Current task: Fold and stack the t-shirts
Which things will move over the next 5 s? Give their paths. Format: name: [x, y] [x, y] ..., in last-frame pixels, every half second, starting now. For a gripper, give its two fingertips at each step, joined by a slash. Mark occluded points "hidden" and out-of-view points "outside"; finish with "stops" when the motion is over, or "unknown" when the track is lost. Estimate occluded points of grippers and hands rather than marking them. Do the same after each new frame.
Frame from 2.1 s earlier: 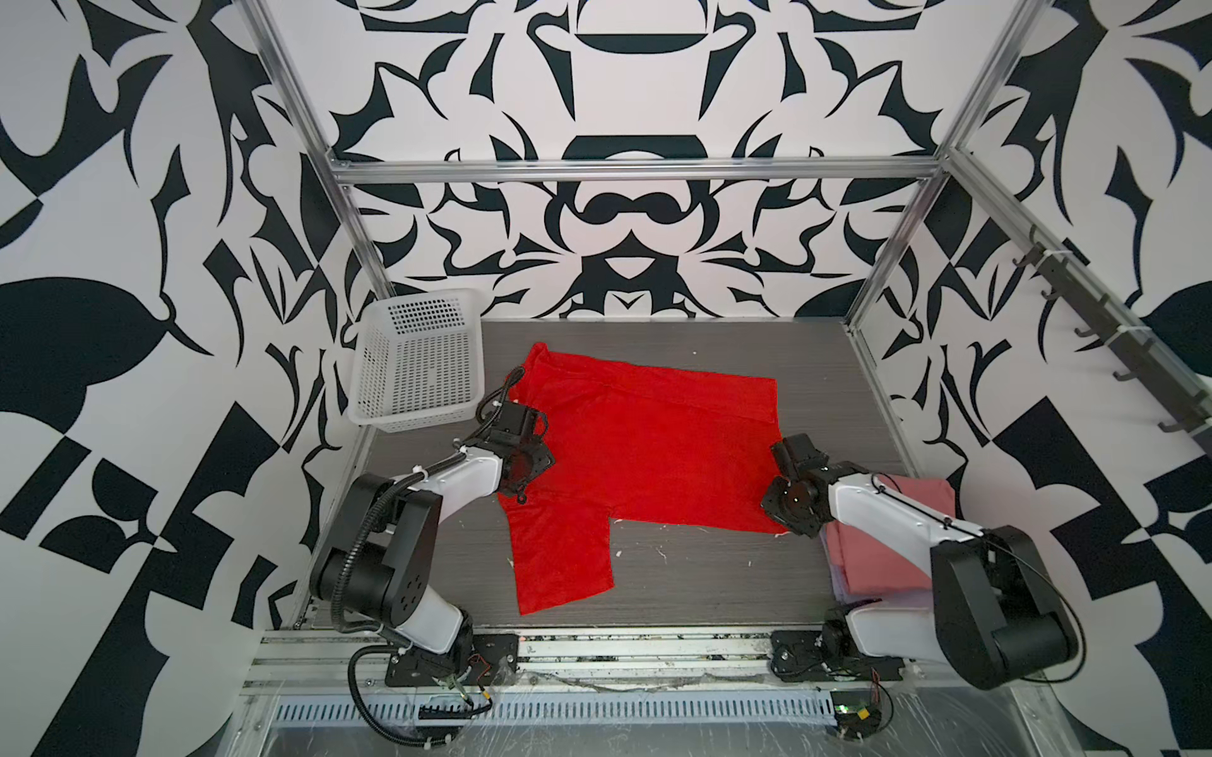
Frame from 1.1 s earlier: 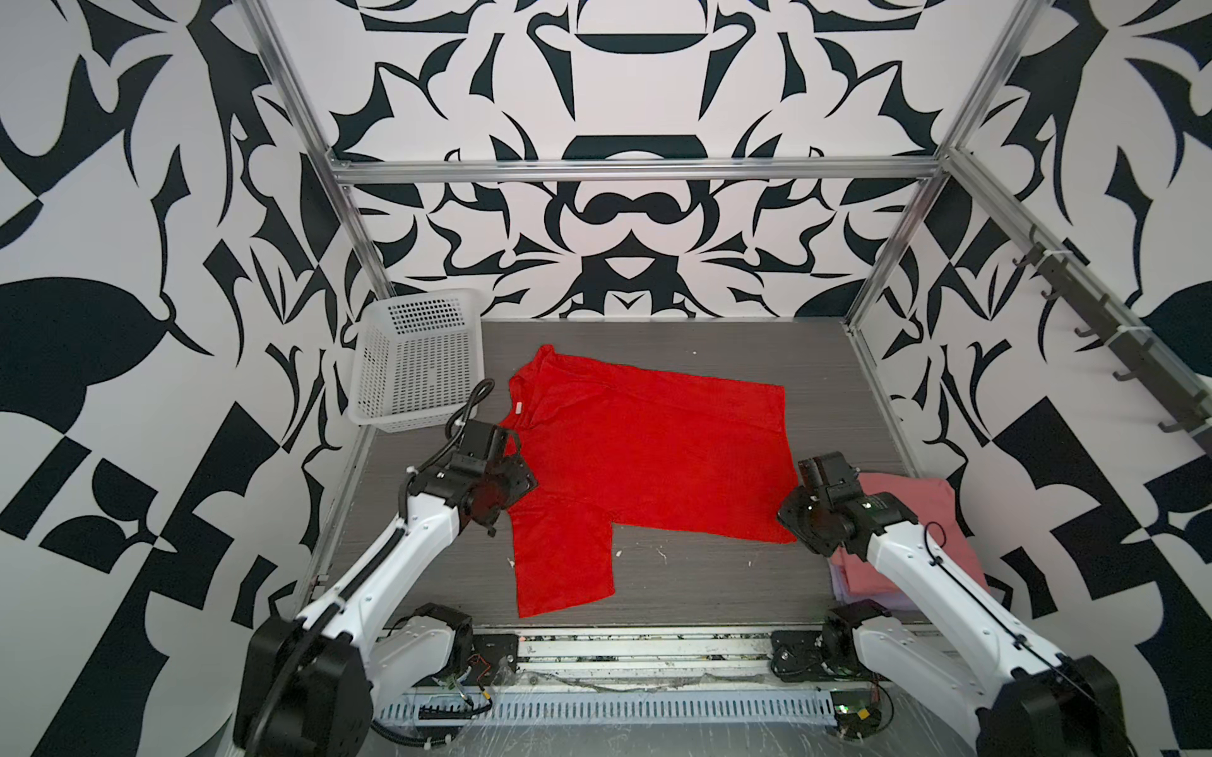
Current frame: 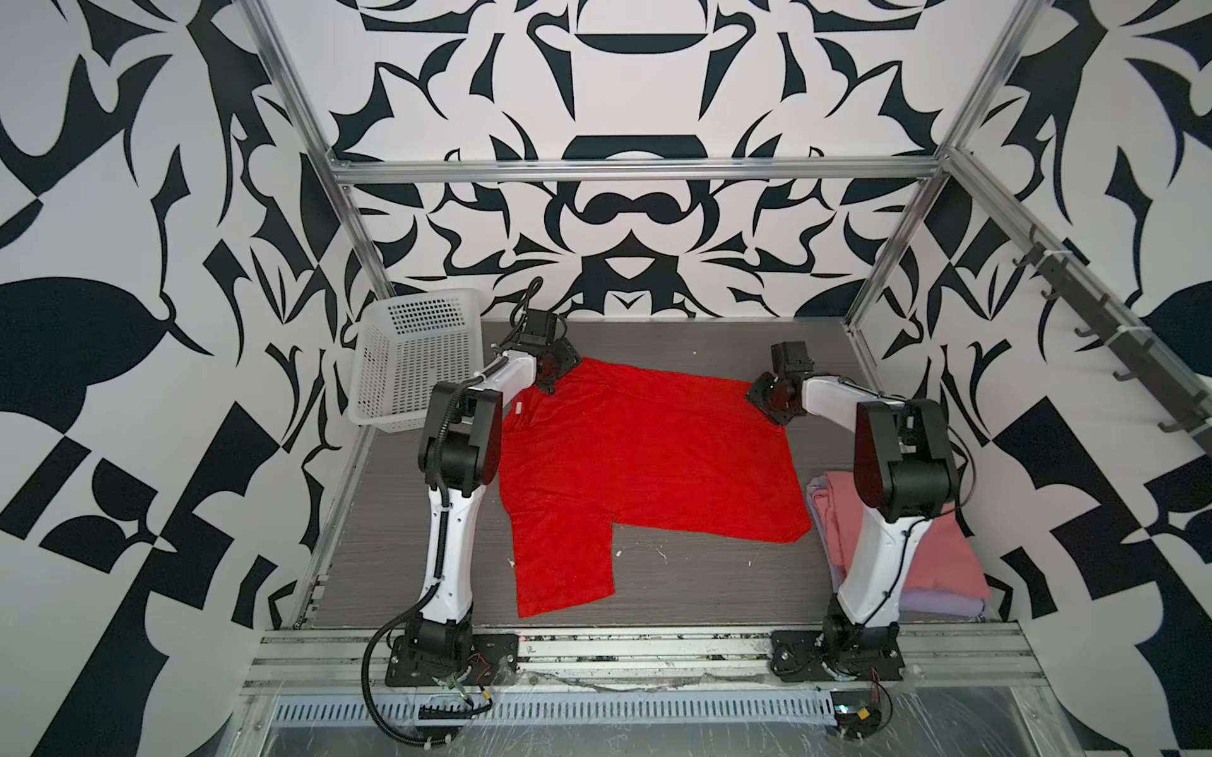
left gripper: [557, 380]/[574, 363] [536, 376]/[553, 360] [525, 378]/[543, 361] [544, 426]/[569, 403] [527, 545]/[552, 520] [513, 609]/[540, 585] [520, 613]/[541, 594] [532, 600]/[540, 592] [528, 589]/[536, 581] [521, 587]/[528, 579] [508, 568]/[515, 560]
right gripper: [748, 396]/[767, 414] [741, 376]/[760, 394] [740, 368]/[760, 388] [763, 416]/[787, 440] [772, 482]/[794, 504] [776, 486]/[797, 509] [779, 487]/[798, 509] [780, 490]/[795, 507] [782, 490]/[795, 505] [778, 492]/[786, 502] [776, 483]/[784, 492]

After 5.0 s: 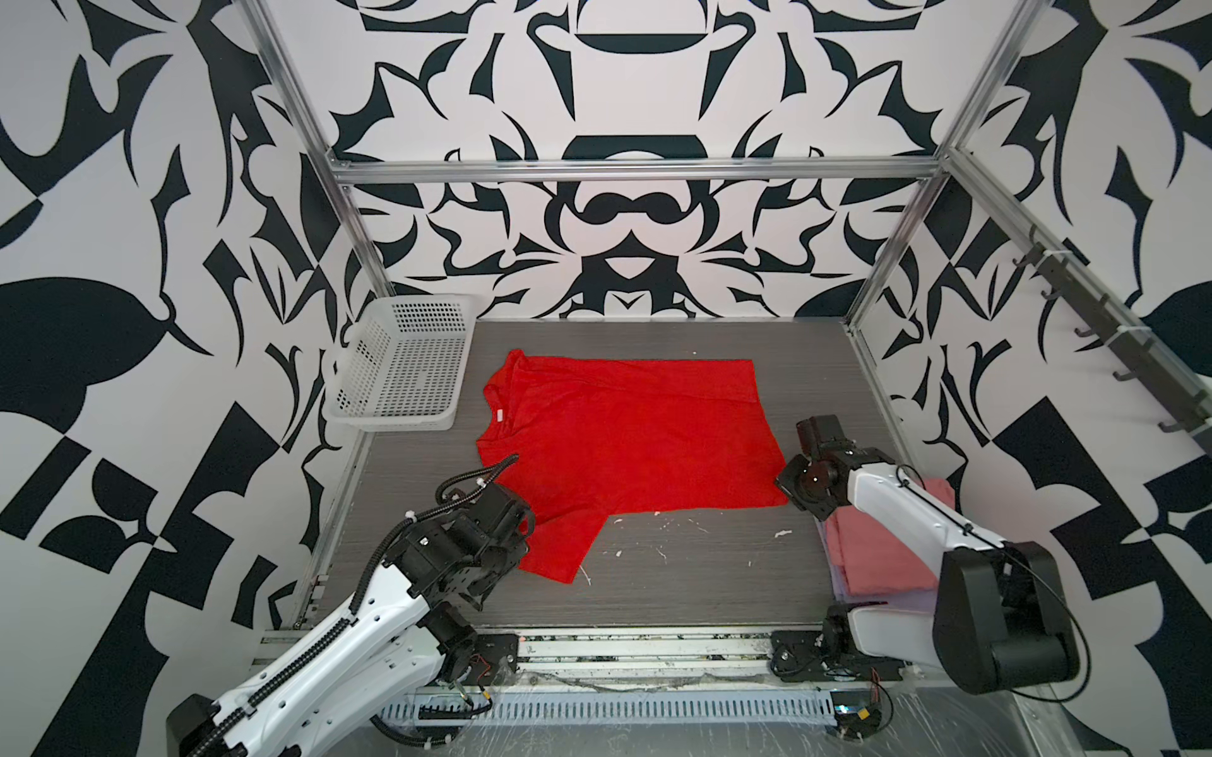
red t-shirt: [617, 447] [618, 445] [622, 439] [627, 437] [623, 418] stops
left gripper: [508, 568]/[515, 560] [507, 560]/[514, 552] [503, 537]/[511, 530] [508, 492]/[515, 484] [528, 407]/[536, 399] [530, 377]/[538, 369] [521, 375]/[529, 367] [517, 382]/[534, 365] [511, 397]/[532, 378] [509, 449]/[532, 426] [517, 437]/[536, 419]
right gripper: [776, 483]/[784, 492] [775, 485]/[783, 495] [770, 482]/[778, 491] [773, 475]/[780, 484] [746, 407]/[754, 414] [754, 399]/[761, 407] [747, 392]/[754, 400] [748, 390]/[761, 405] [761, 375]/[780, 397] [733, 378]/[754, 399] [717, 397]/[735, 415]

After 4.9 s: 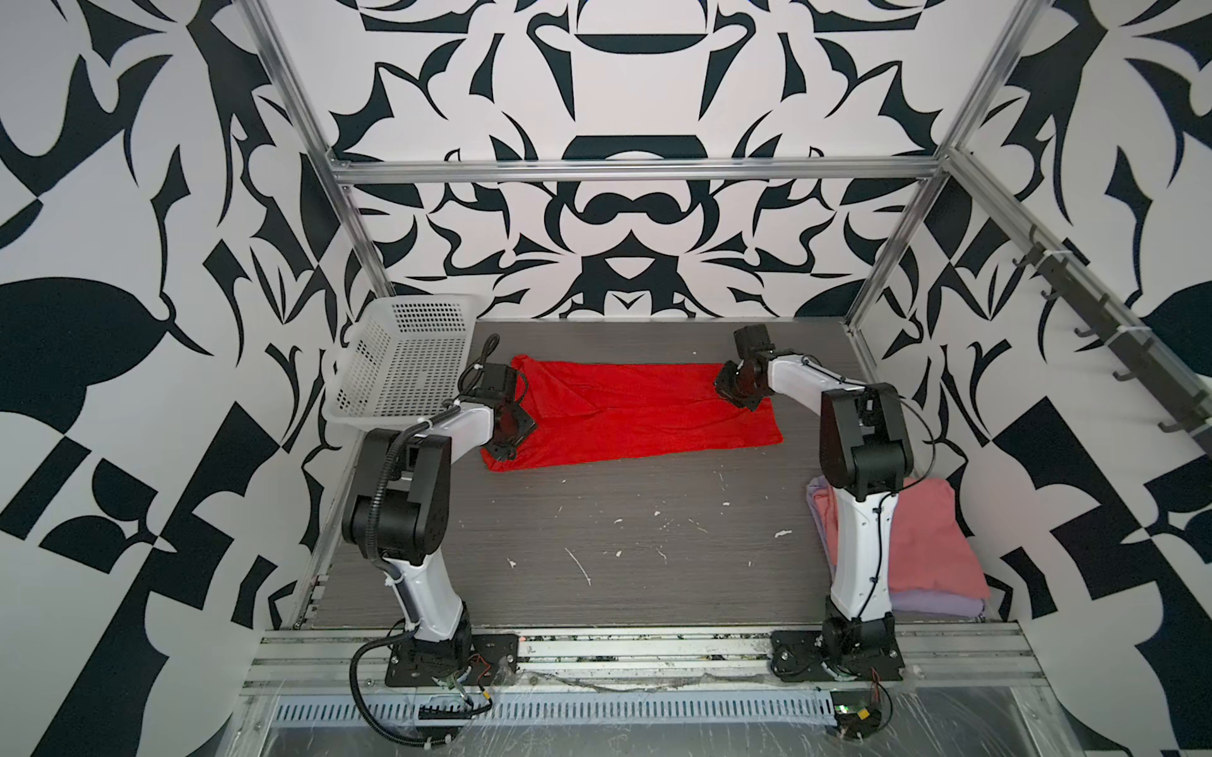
red t-shirt: [625, 411] [641, 423] [648, 445] [655, 449] [653, 447] [627, 447] [611, 455] [615, 458] stops
left gripper: [513, 449]/[532, 430] [532, 393]/[549, 376] [545, 363]/[564, 346] [562, 409]/[587, 386] [576, 386]/[595, 367] [593, 360]/[610, 343] [581, 372]/[600, 354] [564, 368]/[584, 349] [556, 392]/[581, 369] [561, 562]/[587, 541] [562, 577]/[585, 557]
right gripper: [718, 386]/[735, 403] [716, 443]/[735, 461] [737, 490]/[757, 511] [708, 449]/[731, 467] [708, 471]/[727, 488] [638, 507]/[657, 524] [618, 519]/[637, 534] [642, 526]/[661, 542] [669, 517]/[688, 538] [699, 547]/[722, 570] [688, 554]/[709, 574]

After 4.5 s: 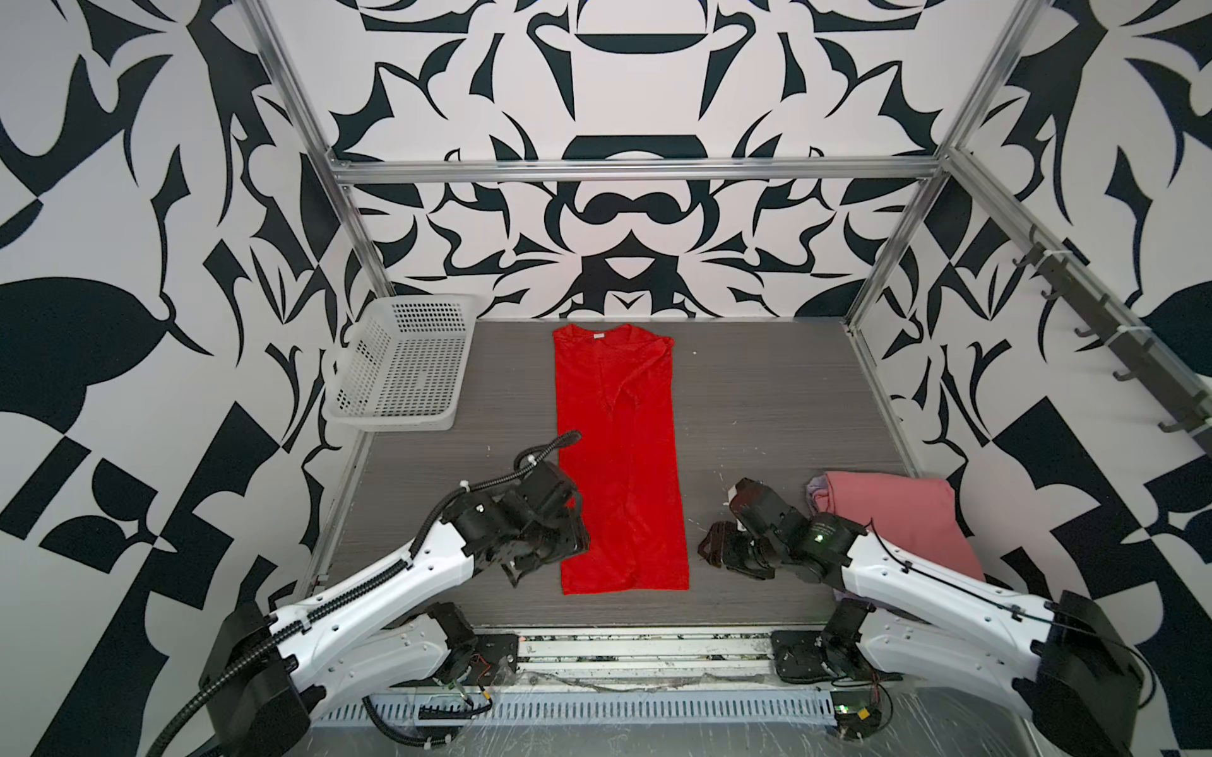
red t-shirt: [619, 460] [619, 460] [619, 460] [619, 456] [618, 434] [617, 416] [617, 406] stops
left gripper: [561, 562]/[587, 541] [562, 577]/[585, 557] [564, 592]/[582, 573] [568, 584]/[580, 571] [569, 530]/[576, 522] [566, 462]/[573, 454] [564, 424]/[572, 416] [562, 414]/[570, 407] [555, 403]/[566, 390] [543, 410]/[560, 390] [540, 426]/[559, 405]
right gripper: [699, 547]/[722, 570] [688, 554]/[709, 574] [677, 561]/[696, 579] [671, 553]/[684, 566] [662, 512]/[670, 521] [661, 452]/[669, 460] [662, 416]/[670, 424] [662, 405]/[669, 412] [664, 393]/[676, 406] stops

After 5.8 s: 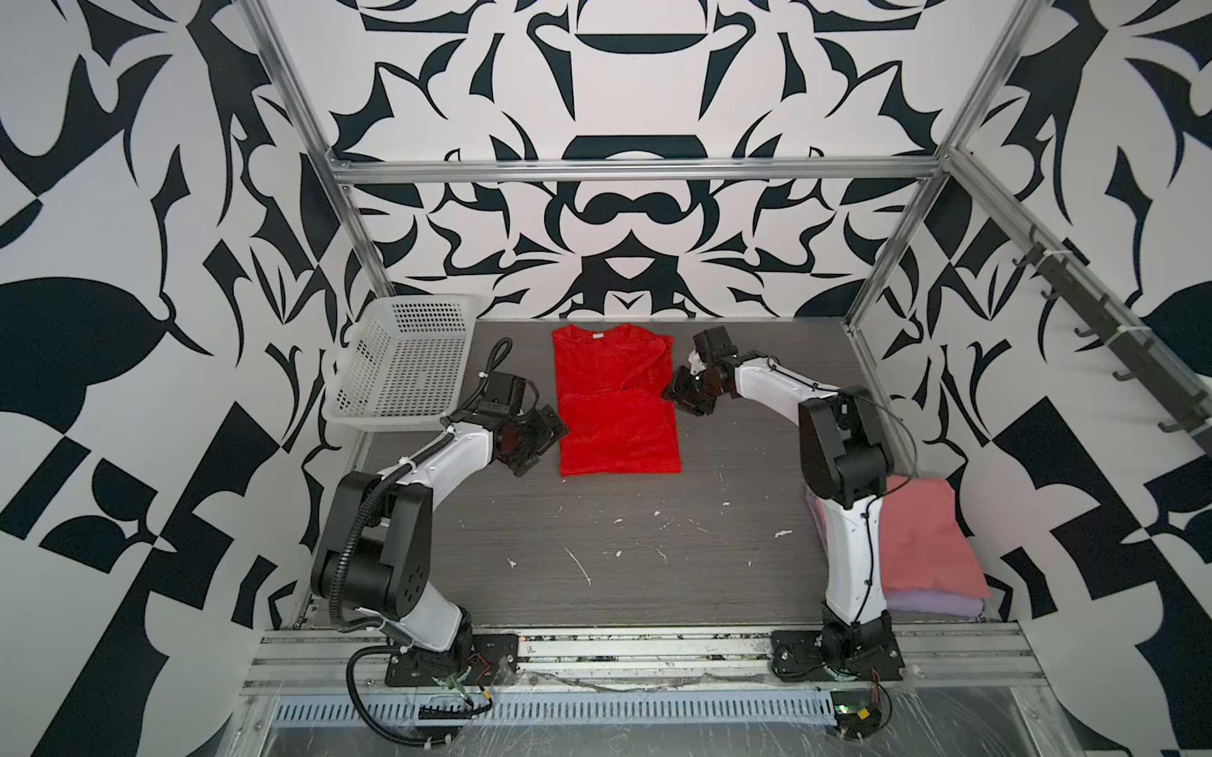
red t-shirt: [617, 401] [617, 401] [617, 401] [615, 406] [619, 437] [622, 455] [620, 432] [621, 424] stops
left gripper: [545, 452]/[564, 430] [554, 490]/[572, 467] [562, 483]/[578, 462] [565, 481]/[573, 473] [565, 511]/[572, 504] [564, 500]/[571, 492] [566, 418]/[573, 411] [563, 394]/[571, 386] [548, 389]/[565, 372] [555, 391]/[576, 370] [564, 396]/[581, 378]
right gripper: [665, 392]/[682, 407] [677, 449]/[696, 473] [661, 449]/[682, 471] [666, 461]/[675, 470] [678, 492]/[685, 501] [677, 488]/[685, 497] [661, 413]/[669, 421] [659, 382]/[669, 392] [664, 356]/[683, 374] [658, 354]/[678, 373] [650, 367]/[667, 382]

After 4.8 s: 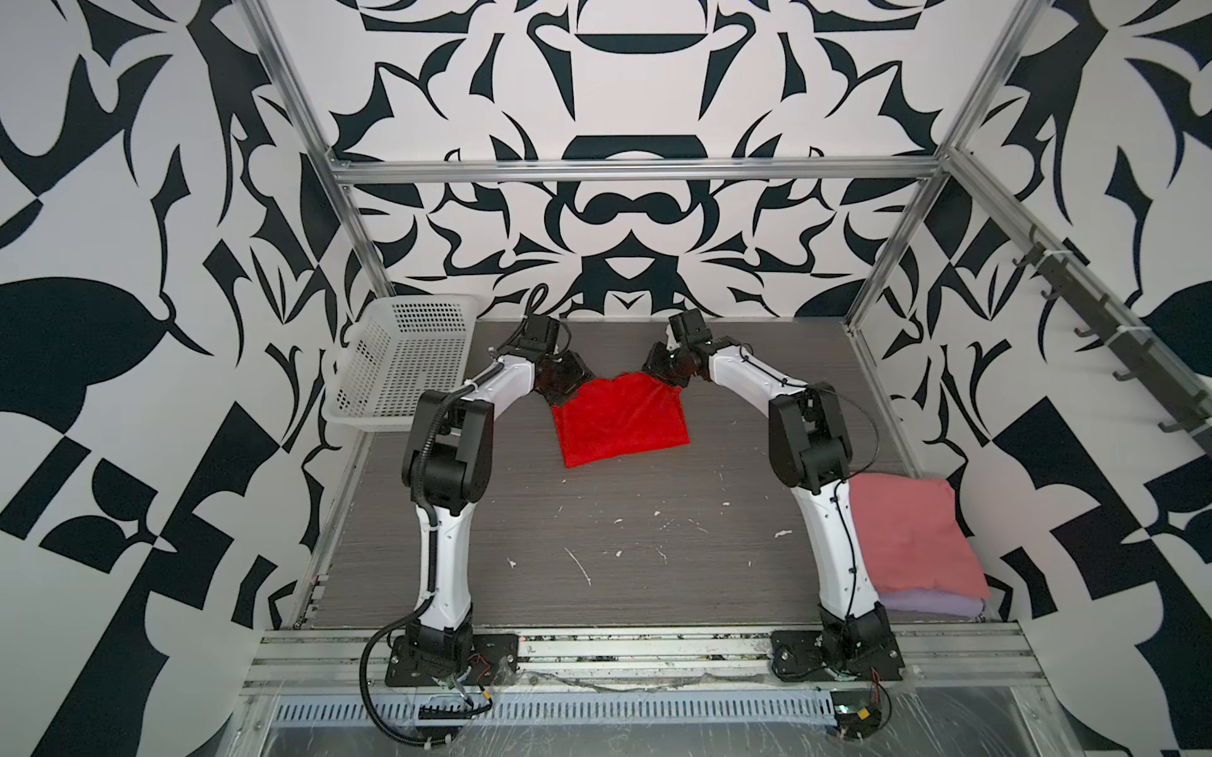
red t-shirt: [621, 418] [619, 418] [619, 418] [621, 418] [626, 417] [626, 408] [618, 399] [607, 391] [594, 392] [581, 399] [589, 409]
left gripper: [570, 396]/[591, 375] [555, 397]/[566, 382] [555, 403]/[572, 384] [564, 424]/[588, 402] [589, 426]/[609, 407] [592, 416]/[607, 402] [586, 403]/[598, 391] [579, 389]/[587, 378] [572, 391]/[580, 380] [566, 403]/[574, 392] [555, 419]/[575, 389]
right gripper: [644, 365]/[663, 382] [659, 369]/[672, 382] [631, 360]/[648, 377] [623, 396]/[640, 407] [626, 402]/[641, 411] [633, 396]/[651, 407] [632, 386]/[646, 410] [626, 374]/[630, 419] [617, 375]/[621, 421] [608, 386]/[617, 420] [627, 386]/[635, 409]

